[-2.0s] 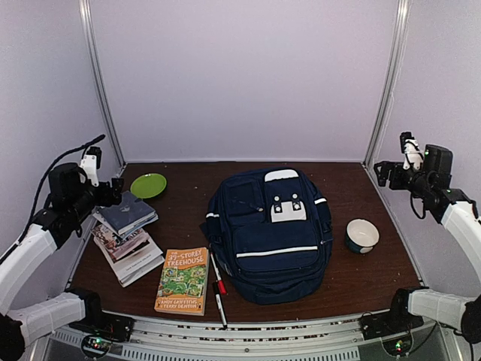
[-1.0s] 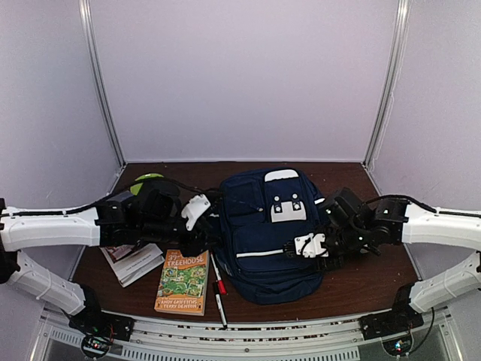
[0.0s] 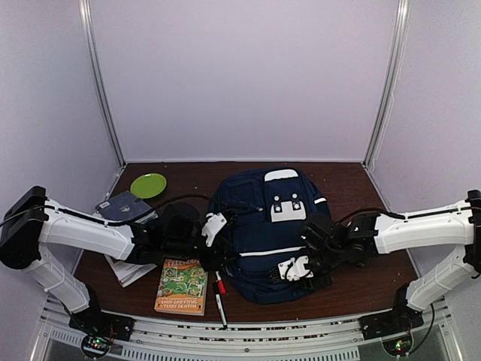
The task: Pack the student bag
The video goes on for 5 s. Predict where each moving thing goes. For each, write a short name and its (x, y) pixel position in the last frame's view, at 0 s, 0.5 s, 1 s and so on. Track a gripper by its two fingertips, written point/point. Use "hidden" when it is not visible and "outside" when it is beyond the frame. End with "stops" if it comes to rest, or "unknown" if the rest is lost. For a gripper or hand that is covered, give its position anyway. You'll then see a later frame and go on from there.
navy backpack: (270, 235) (270, 235) (270, 235) (270, 232) (274, 223) (279, 218) (281, 210) stops
left gripper: (238, 257)/(228, 274) (238, 277)/(231, 289) (238, 278)/(232, 290) (245, 277)/(242, 281) (261, 252)/(262, 262) (273, 244)/(269, 252) (266, 228)/(252, 243) (162, 212)/(157, 232) (114, 212)/(103, 228) (114, 201)/(101, 226) (115, 200)/(105, 223)
right gripper: (304, 277)/(310, 290) (299, 266)/(307, 278) (294, 277)/(297, 281) (289, 255)/(292, 258) (293, 206)/(295, 209) (300, 160)/(302, 163) (295, 158)/(297, 161) (290, 167)/(293, 170) (292, 172)/(295, 175) stops

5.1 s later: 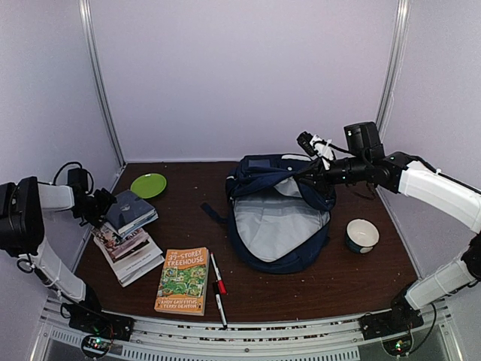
navy book with crest: (125, 211) (133, 205) (137, 204) (139, 202) (147, 212) (164, 236) (167, 245) (169, 249) (170, 248) (171, 247) (168, 233)
green plate: (148, 186) (155, 181) (157, 179) stops
left gripper: (116, 200)/(106, 222) (122, 199)/(113, 220) (123, 202)/(117, 215) (123, 199)/(119, 206) (129, 199)/(126, 203) (149, 219)/(146, 223) (146, 232)/(142, 239) (144, 249)/(137, 261) (151, 258)/(145, 267) (155, 255)/(152, 260) (150, 239)/(148, 242)

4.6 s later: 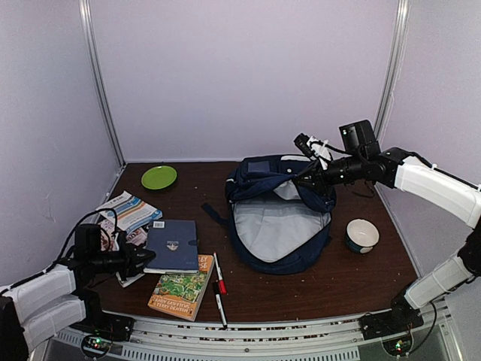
navy backpack: (280, 211) (280, 211) (283, 213) (283, 214) (288, 215) (291, 217) (292, 219) (291, 221) (290, 223) stops
navy book with crest: (171, 246) (166, 228) (192, 199) (251, 234) (279, 212) (293, 204) (293, 209) (288, 213) (282, 219) (279, 223) (278, 223)
left gripper: (156, 254)/(153, 258) (149, 233)/(146, 236) (167, 203)/(165, 206) (228, 227)/(226, 230) (260, 205)/(258, 209) (277, 198)/(274, 201) (278, 200)/(275, 203) (272, 203)/(267, 209) (260, 208)/(250, 217) (243, 215)/(231, 224) (242, 212)/(235, 222)
right gripper: (293, 178)/(295, 181) (295, 165)/(297, 168) (296, 162)/(298, 165) (295, 165)/(297, 168) (294, 170)/(296, 173) (293, 175)/(295, 178) (290, 181)/(293, 184) (289, 186)/(291, 189) (289, 183)/(291, 186) (286, 180)/(288, 183) (280, 179)/(282, 182)

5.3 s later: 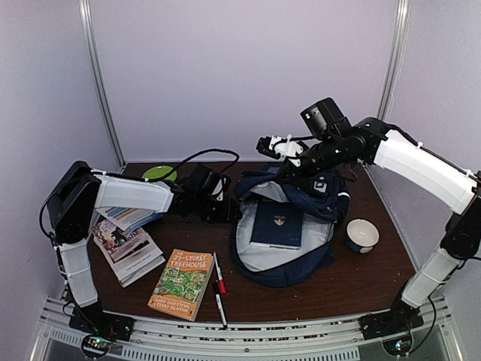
white book with colourful stripes: (129, 213) (129, 213) hidden (129, 213) (129, 213) (130, 212) (131, 211) (131, 209) (133, 194) (167, 188) (206, 220)
left gripper: (241, 211)/(238, 221) (236, 232)/(229, 241) (208, 216)/(203, 229) (153, 215)/(144, 229) (118, 203)/(108, 222) (113, 202)/(104, 218) (114, 203)/(106, 216) (114, 200)/(108, 210) (115, 177)/(112, 180) (153, 161)/(151, 164) (202, 183)/(201, 186)
right gripper: (276, 178)/(278, 181) (259, 183)/(261, 186) (284, 187)/(286, 190) (289, 192)/(291, 195) (289, 193)/(292, 196) (289, 193)/(292, 196) (289, 193)/(292, 196) (289, 193)/(291, 196) (288, 193)/(290, 196) (289, 187)/(291, 190) (291, 180)/(293, 183)

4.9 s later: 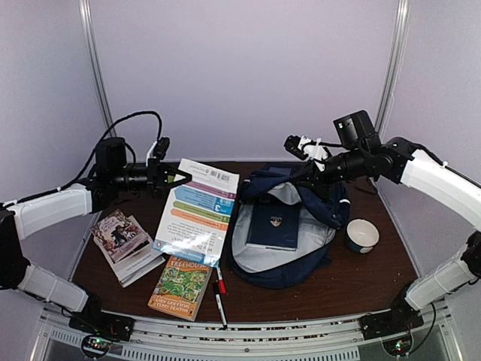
white book with colourful stripes: (198, 213) (249, 247) (268, 253) (269, 256) (269, 258) (269, 258) (271, 253) (271, 253) (271, 253) (274, 235) (274, 221)
left gripper: (192, 177)/(190, 180) (251, 210)/(249, 213) (267, 220)/(265, 223) (258, 225)/(252, 230) (243, 229)/(231, 240) (260, 282)/(248, 297) (267, 274)/(259, 283) (265, 258)/(257, 271) (269, 281)/(260, 292) (271, 260)/(263, 267) (273, 244)/(266, 252)

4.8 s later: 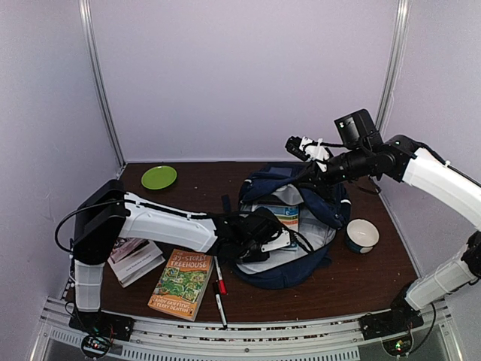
pink illustrated book: (119, 235) (119, 235) (119, 235) (119, 235) (119, 235) (119, 235) (119, 235) (120, 234) (127, 215) (173, 207) (240, 234)
left gripper: (274, 245)/(266, 253) (259, 243)/(251, 254) (205, 244)/(194, 265) (136, 239)/(129, 252) (109, 229)/(100, 241) (99, 223)/(89, 238) (101, 222)/(92, 239) (102, 223)/(96, 232) (112, 189)/(109, 195) (169, 166)/(167, 170) (245, 191)/(242, 195)
right gripper: (293, 182)/(295, 185) (293, 183)/(295, 186) (292, 185)/(295, 188) (294, 185)/(297, 188) (297, 186)/(299, 189) (299, 188)/(301, 191) (299, 190)/(301, 193) (299, 190)/(301, 193) (298, 188)/(300, 191) (294, 183)/(297, 186) (295, 174)/(297, 177)

